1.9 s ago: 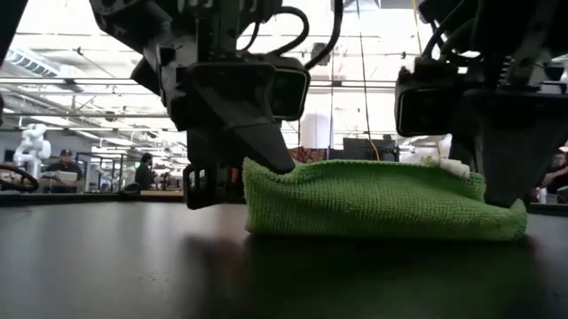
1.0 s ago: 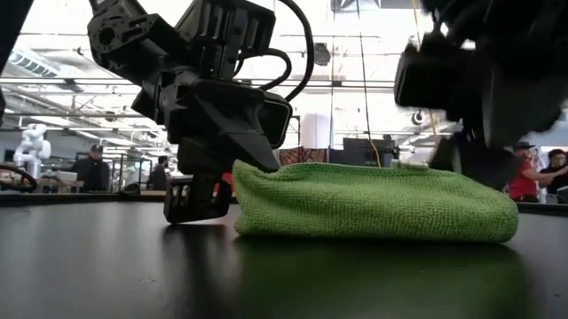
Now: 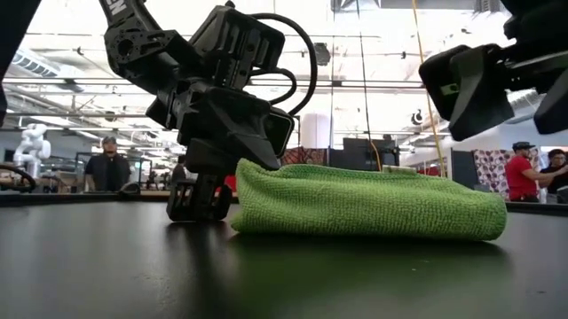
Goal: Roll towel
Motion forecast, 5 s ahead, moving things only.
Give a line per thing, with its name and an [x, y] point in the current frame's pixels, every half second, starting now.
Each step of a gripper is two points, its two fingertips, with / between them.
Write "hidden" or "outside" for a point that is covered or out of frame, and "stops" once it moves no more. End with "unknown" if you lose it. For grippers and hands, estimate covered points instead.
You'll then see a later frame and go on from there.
green towel: [365, 203] [364, 203] [357, 202] [351, 204] [357, 203] [359, 203] [353, 203] [343, 201] [342, 202] [342, 205] [348, 212]
left gripper: [275, 169]/[267, 183] [277, 166]/[268, 181] [274, 164]/[267, 180] [282, 158]/[271, 182] [285, 132]/[269, 184] [245, 108]/[247, 160] [259, 139]/[253, 178] [256, 162]/[244, 191] [271, 176]/[257, 190] [258, 187]/[250, 193] [244, 206]/[237, 204]
right gripper: [456, 139]/[541, 133] [439, 158]/[505, 162] [426, 193]/[473, 209] [453, 209]/[473, 227] [482, 222]/[497, 241] [485, 224]/[502, 242] [471, 221]/[487, 240] [451, 219]/[463, 237] [447, 219]/[461, 237] [446, 219]/[460, 237] [447, 197]/[468, 207]

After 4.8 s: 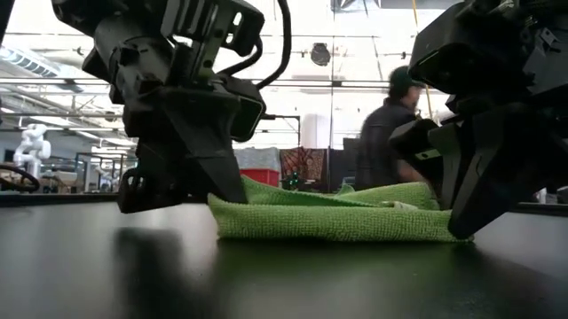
green towel: [342, 212] [357, 213] [362, 214] [362, 216] [359, 218] [368, 215] [368, 212] [365, 212] [359, 208] [348, 200] [350, 207]
left gripper: [241, 206]/[235, 204] [247, 208]/[240, 205] [253, 205]/[246, 204] [258, 204]/[250, 204] [257, 179]/[236, 218] [236, 127]/[236, 147] [218, 108]/[246, 122] [228, 115]/[254, 127] [225, 153]/[251, 148] [214, 206]/[251, 184] [231, 248]/[253, 217]
right gripper: [444, 219]/[457, 237] [451, 163]/[484, 163] [430, 157]/[491, 152] [431, 209]/[496, 233] [438, 222]/[464, 245] [457, 216]/[479, 233] [458, 208]/[479, 224] [453, 206]/[471, 220] [442, 195]/[460, 207] [423, 172]/[438, 182] [415, 174]/[430, 183]

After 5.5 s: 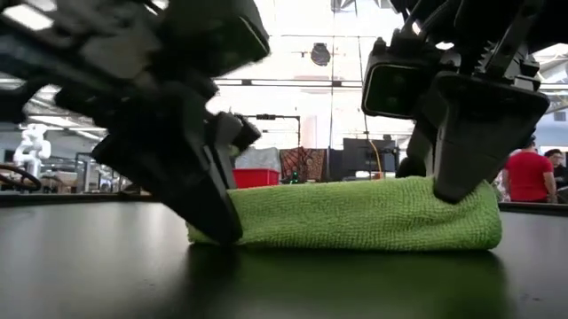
green towel: [348, 214] [330, 213] [322, 210] [328, 204] [316, 204] [306, 207] [311, 222] [327, 197] [316, 194] [306, 191] [302, 195]
left gripper: [233, 242]/[238, 222] [194, 226]/[210, 209] [175, 213]/[197, 199] [200, 203]/[217, 193] [193, 206]/[210, 195] [198, 203]/[214, 193] [151, 221]/[177, 206] [136, 198]/[177, 199] [134, 197]/[188, 186] [132, 196]/[199, 172] [154, 230]/[187, 199]
right gripper: [431, 189]/[449, 202] [489, 151]/[452, 184] [521, 105]/[445, 160] [469, 153]/[398, 155] [467, 210]/[416, 178] [407, 222]/[395, 188] [429, 233]/[408, 206] [430, 174]/[410, 173] [411, 160]/[407, 177] [392, 147]/[404, 182] [380, 147]/[396, 183]

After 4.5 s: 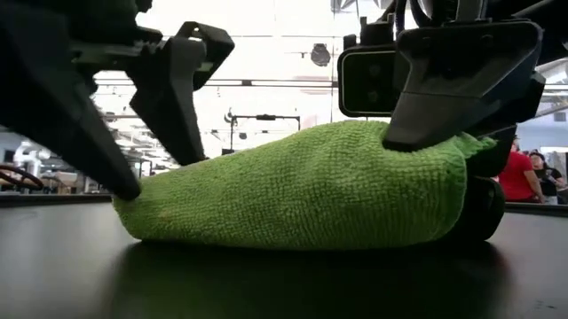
green towel: [306, 191] [302, 195] [301, 198] [309, 194] [316, 191] [323, 190] [323, 194] [312, 196] [311, 198] [313, 200] [307, 202]
left gripper: [132, 196]/[199, 172] [154, 230]/[187, 199] [173, 252]/[180, 218] [177, 228]/[191, 203] [180, 204]/[202, 188] [194, 194]/[215, 182] [246, 195]/[257, 185] [266, 201]/[269, 191] [269, 205]/[270, 194] [270, 208]/[270, 196] [263, 212]/[263, 199]
right gripper: [392, 147]/[404, 182] [380, 147]/[396, 183] [374, 144]/[391, 180] [392, 126]/[394, 159] [410, 109]/[397, 137] [394, 128]/[379, 142] [365, 169]/[355, 170] [351, 186]/[346, 184] [352, 190]/[348, 188] [355, 194]/[352, 190] [353, 197]/[349, 194]

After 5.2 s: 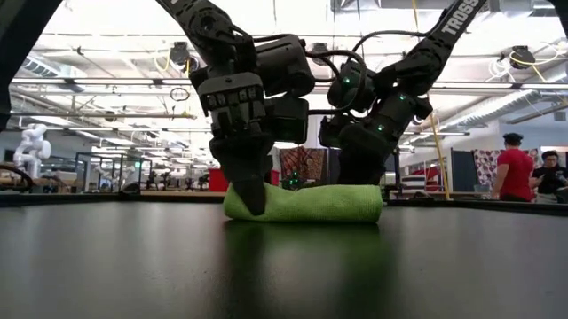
green towel: [304, 203] [304, 203] [303, 203] [301, 203] [303, 203] [303, 203] [294, 203] [289, 204] [289, 203] [291, 203] [294, 202]
left gripper: [258, 214]/[259, 200] [259, 214]/[260, 200] [258, 214]/[259, 200] [258, 214]/[259, 200] [260, 214]/[260, 200] [260, 211]/[261, 197] [267, 183]/[269, 171] [257, 182]/[263, 169] [231, 211]/[245, 192] [229, 218]/[241, 200] [235, 220]/[241, 204]
right gripper: [351, 198]/[347, 195] [352, 198]/[349, 195] [355, 187]/[356, 182] [358, 175]/[364, 170] [356, 185]/[363, 177] [352, 213]/[357, 202] [348, 220]/[353, 209] [343, 212]/[350, 205] [342, 202]/[351, 200] stops

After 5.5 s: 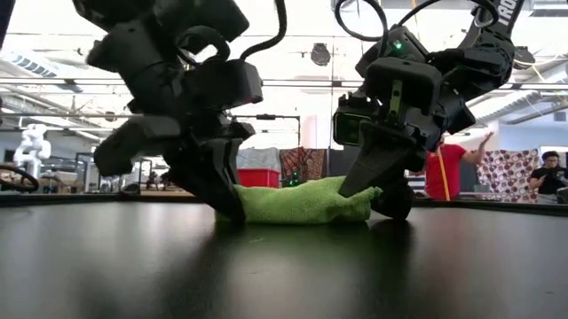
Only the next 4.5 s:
green towel: [296, 202] [289, 199] stops
left gripper: [240, 222]/[241, 208] [231, 201]/[240, 191] [228, 194]/[239, 184] [228, 196]/[238, 185] [229, 196]/[239, 185] [232, 194]/[241, 183] [227, 159]/[246, 161] [207, 149]/[237, 146] [210, 187]/[234, 173] [214, 214]/[233, 193]
right gripper: [343, 196]/[352, 197] [357, 181]/[357, 178] [362, 175]/[356, 171] [361, 175]/[351, 172] [356, 187]/[348, 181] [343, 217]/[348, 203] [346, 216]/[352, 205] [348, 209]/[356, 202] [343, 199]/[354, 199] [339, 193]/[352, 197]

